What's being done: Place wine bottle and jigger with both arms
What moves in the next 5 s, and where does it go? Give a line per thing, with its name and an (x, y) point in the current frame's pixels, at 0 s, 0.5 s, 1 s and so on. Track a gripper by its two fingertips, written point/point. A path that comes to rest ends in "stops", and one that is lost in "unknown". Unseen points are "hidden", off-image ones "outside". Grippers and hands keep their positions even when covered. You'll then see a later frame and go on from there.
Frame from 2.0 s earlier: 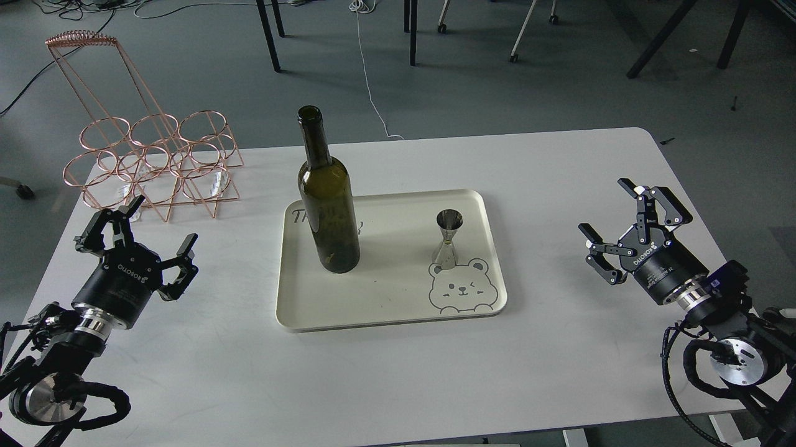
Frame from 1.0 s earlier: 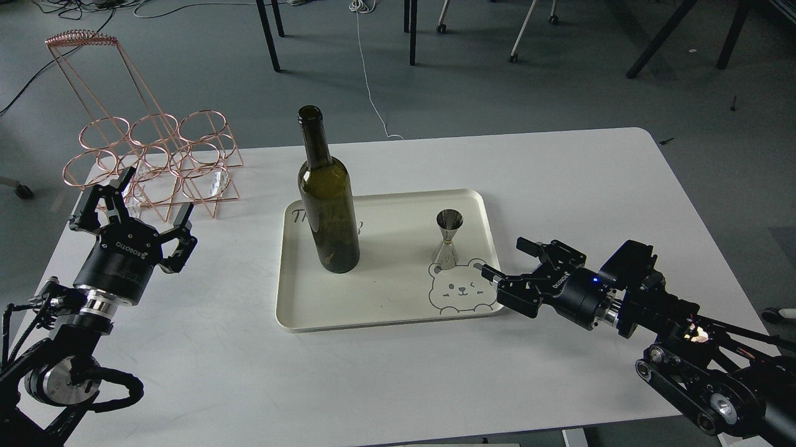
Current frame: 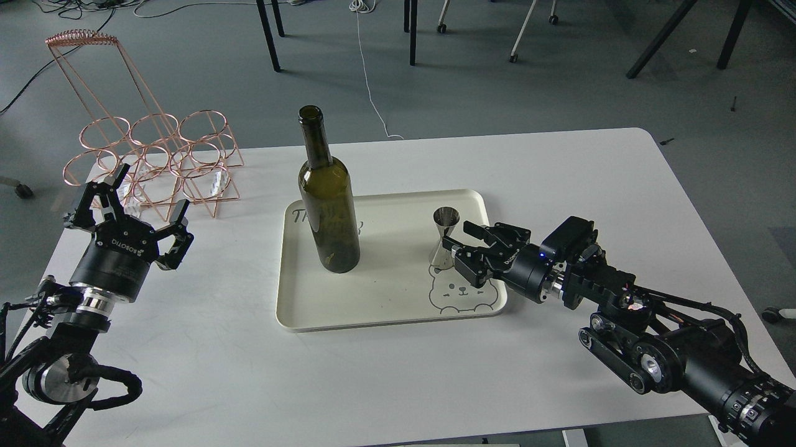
steel jigger: (445, 237) (444, 237) (443, 236) (445, 222) (528, 166) (597, 193) (613, 213) (614, 224) (616, 233) stops
robot's right gripper: (445, 243)/(464, 229) (433, 243)/(452, 229) (434, 238)/(441, 233) (435, 227)/(439, 223) (522, 166)/(528, 162) (593, 196)/(600, 193) (609, 218)/(617, 216) (612, 226)/(625, 223) (600, 232)/(635, 223) (619, 251)/(661, 233) (631, 254)/(664, 251)

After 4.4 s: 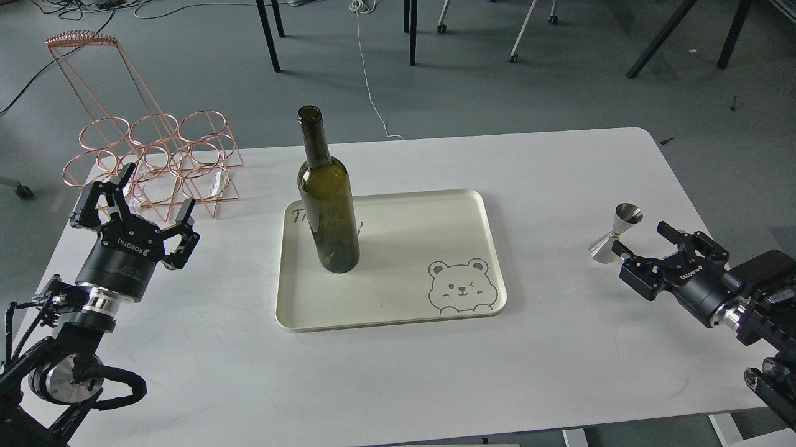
dark green wine bottle: (328, 202) (328, 202) (328, 202) (328, 202) (328, 202) (328, 202) (328, 202) (328, 202) (328, 202) (332, 205) (335, 168)
robot's left gripper: (134, 169)/(191, 201) (131, 168)/(188, 200) (125, 165)/(182, 198) (127, 159)/(182, 195) (161, 128)/(177, 164) (236, 148)/(196, 121) (300, 163)/(264, 127) (332, 165)/(298, 131) (348, 159)/(320, 132) (350, 148)/(336, 135) (354, 121)/(350, 117)
robot's right gripper: (615, 246)/(657, 229) (635, 269)/(672, 259) (617, 85)/(598, 128) (588, 81)/(547, 129) (577, 111)/(540, 158) (579, 114)/(541, 161) (576, 116)/(540, 163) (576, 117)/(540, 164) (576, 119)/(541, 166) (571, 122)/(537, 169) (568, 124)/(535, 171)

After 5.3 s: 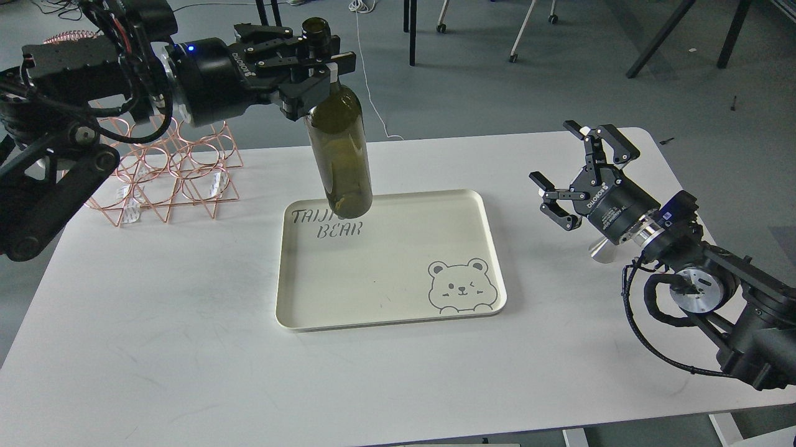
dark green wine bottle: (337, 134) (263, 90) (193, 67) (186, 75) (180, 77) (178, 79) (181, 84) (178, 86) (173, 87) (170, 91) (176, 102)
robot's left gripper: (344, 48)/(340, 44) outside outside outside outside outside (180, 9)/(173, 6) (177, 15)/(170, 12) (167, 15)/(160, 11) (161, 11)/(154, 8) (174, 24)/(165, 20)

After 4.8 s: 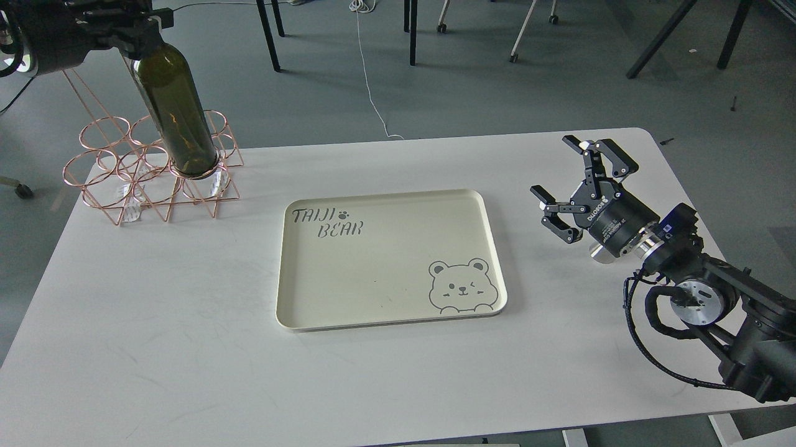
dark green wine bottle: (174, 96) (179, 110) (184, 123) (187, 133) (188, 132) (191, 135) stops
robot's left gripper: (167, 17)/(160, 13) (182, 34)/(173, 30) (187, 60)/(176, 57) (191, 71)/(167, 65) (198, 69)/(154, 57) (192, 79)/(190, 78) (203, 85)/(176, 77) (207, 83)/(163, 72) (193, 78)/(192, 77) (195, 81)/(187, 79) (201, 88)/(157, 75)

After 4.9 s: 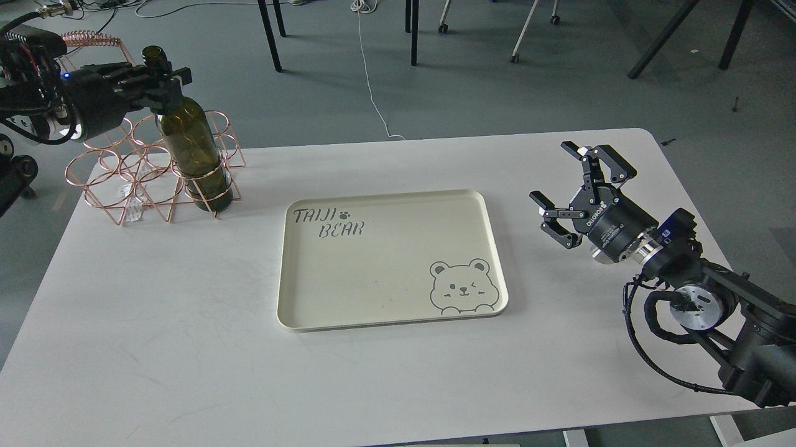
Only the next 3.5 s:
robot's left gripper: (201, 88)/(157, 75) (185, 80)/(181, 78) (183, 79)/(181, 78) (197, 79)/(152, 67) (198, 80)/(152, 67) (180, 72)/(132, 58) (150, 14)/outside outside
robot's right gripper: (566, 144)/(536, 190) (566, 144)/(536, 190) (566, 144)/(536, 190) (566, 144)/(535, 190) (566, 144)/(535, 190) (566, 144)/(536, 190) (566, 144)/(536, 190) (569, 126)/(533, 172)

